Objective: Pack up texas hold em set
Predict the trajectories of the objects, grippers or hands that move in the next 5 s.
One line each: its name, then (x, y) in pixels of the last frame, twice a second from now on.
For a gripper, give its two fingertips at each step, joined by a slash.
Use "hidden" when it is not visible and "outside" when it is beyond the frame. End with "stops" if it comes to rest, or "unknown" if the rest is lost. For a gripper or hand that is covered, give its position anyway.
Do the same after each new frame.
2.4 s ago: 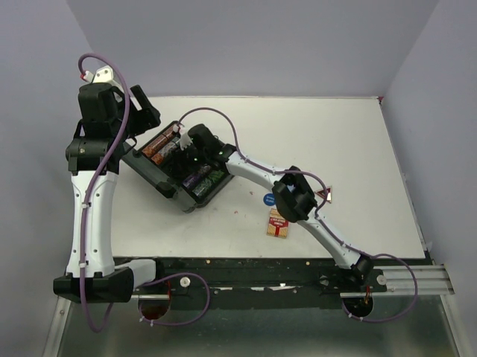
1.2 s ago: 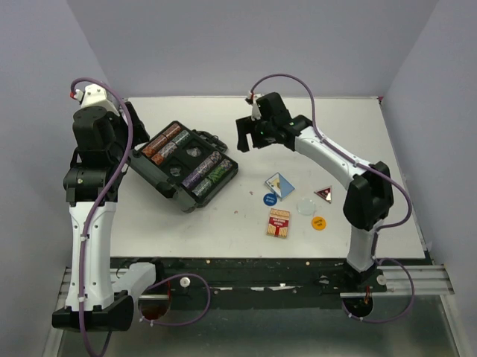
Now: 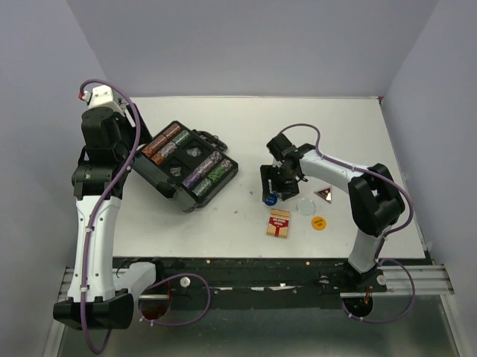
blue small blind button: (270, 199) (270, 199) (270, 199) (270, 199) (270, 199) (268, 194) (253, 175) (225, 157) hidden hidden hidden
blue card deck: (279, 186) (279, 186) hidden hidden hidden (281, 174) stops
robot's right gripper: (263, 199)/(282, 199) (264, 201)/(282, 198) (263, 191)/(281, 188) (261, 200)/(278, 195) (263, 200)/(278, 196) (264, 198)/(275, 194) (251, 177)/(262, 173) (217, 156)/(227, 152) (200, 153)/(209, 149) (193, 155)/(202, 151) (190, 154)/(199, 150)

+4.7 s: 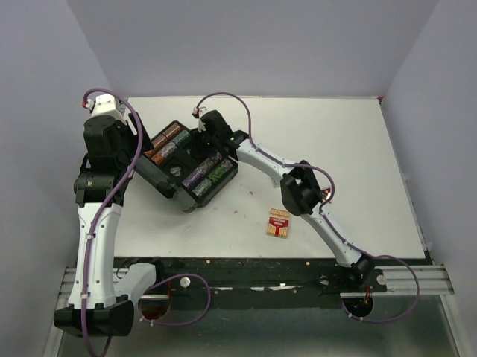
blue small blind button: hidden hidden (195, 151) (195, 151) (195, 151) (195, 151) (195, 151) (195, 151) (195, 151) (201, 150) (212, 152)
robot's left gripper: (119, 139)/(145, 132) (119, 139)/(145, 132) (119, 139)/(145, 132) (119, 139)/(145, 132) (118, 139)/(144, 132) (106, 149)/(134, 137) (109, 168)/(132, 150) (118, 162)/(138, 144) (124, 163)/(136, 152) (126, 153)/(140, 145) (139, 135)/(152, 130)
robot's right gripper: (191, 154)/(200, 150) (188, 154)/(200, 149) (186, 153)/(201, 146) (188, 148)/(203, 141) (215, 137)/(235, 129) (289, 184)/(312, 186) (298, 202)/(321, 206) (303, 204)/(326, 211) (305, 213)/(328, 220) (306, 214)/(329, 223) (310, 220)/(332, 229)

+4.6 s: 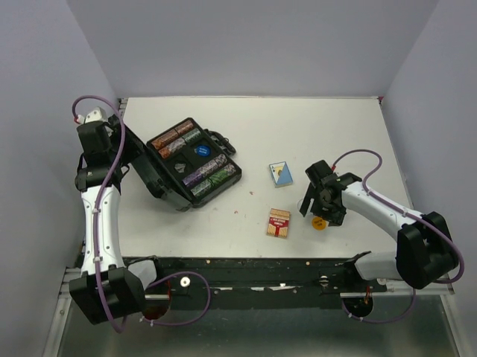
black poker chip case: (186, 164) (190, 159) stops
blue small blind button: (203, 150) (213, 152) (220, 153) (220, 153) (220, 153) (220, 153) (220, 153) (220, 153) (220, 153) (220, 153) hidden
orange big blind button: (318, 223) (318, 223) (317, 222) (315, 221) (300, 204) (276, 178) (240, 166) (207, 158) (197, 158) (195, 159) hidden
robot's left gripper: (127, 151)/(141, 143) (140, 134)/(153, 130) (133, 131)/(156, 126) (120, 124)/(145, 118) (115, 123)/(141, 116) (111, 125)/(138, 118) (109, 127)/(137, 120) (110, 131)/(138, 125) (118, 132)/(146, 128) (124, 138)/(152, 134) (123, 139)/(151, 135)
robot's right gripper: (306, 214)/(329, 223) (310, 220)/(332, 229) (310, 218)/(326, 225) (309, 217)/(321, 222) (305, 203)/(317, 206) (285, 182)/(297, 183) (227, 159)/(237, 156) (203, 159)/(213, 156) (193, 159)/(203, 157) (188, 164)/(197, 161) (188, 163)/(198, 160)

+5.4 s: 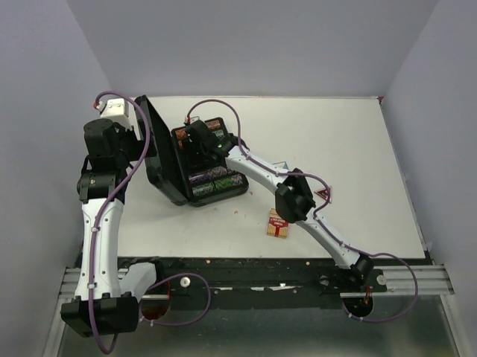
robot's left gripper: (123, 141)/(152, 138) (122, 141)/(151, 139) (122, 142)/(151, 139) (122, 144)/(151, 140) (122, 145)/(151, 142) (123, 146)/(152, 143) (124, 148)/(153, 145) (124, 148)/(153, 145) (120, 137)/(149, 134) (116, 136)/(146, 131) (121, 135)/(149, 129)
robot's right gripper: (189, 162)/(199, 159) (185, 163)/(200, 158) (184, 162)/(200, 156) (190, 158)/(199, 154) (191, 159)/(199, 155) (192, 160)/(199, 156) (192, 162)/(200, 157) (191, 163)/(200, 156) (191, 164)/(207, 153) (236, 140)/(259, 135) (270, 172)/(292, 169)

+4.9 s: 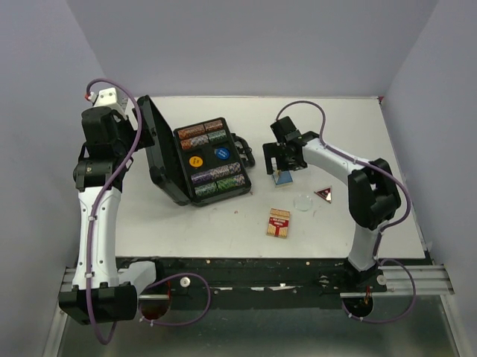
blue card deck: (281, 174) (282, 174) (270, 153) (237, 141) (226, 148) (224, 151) stops
robot's left gripper: (120, 136)/(148, 130) (120, 135)/(148, 128) (118, 135)/(147, 128) (119, 140)/(148, 132) (119, 143)/(148, 136) stops
robot's right gripper: (271, 172)/(293, 169) (274, 176)/(291, 172) (272, 166)/(288, 163) (227, 134)/(243, 132) (217, 152)/(232, 149) (216, 152)/(231, 149) (217, 153)/(232, 149) (217, 154)/(232, 150) (216, 155)/(235, 149) (215, 149)/(232, 143) (220, 156)/(227, 153)

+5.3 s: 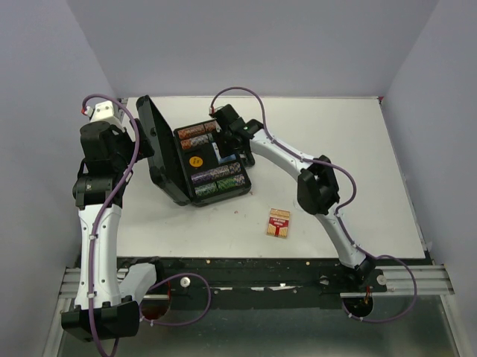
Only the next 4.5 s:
red card deck: (278, 223) (278, 223) (278, 223) (278, 223) (278, 223) (278, 223) (277, 224) (270, 213) (262, 199) (228, 164)
robot's left gripper: (119, 147)/(147, 139) (119, 147)/(147, 139) (119, 147)/(147, 139) (116, 144)/(145, 136) (117, 156)/(145, 148) (115, 154)/(144, 146) (109, 140)/(136, 127) (100, 137)/(128, 123) (100, 142)/(129, 129) (104, 143)/(133, 131)
robot's right gripper: (221, 156)/(228, 153) (221, 159)/(228, 155) (219, 157)/(234, 149) (242, 155)/(265, 149) (272, 198)/(296, 198) (270, 214)/(293, 215) (266, 216)/(287, 217) (268, 220)/(286, 220) (253, 196)/(270, 193) (217, 160)/(234, 155)

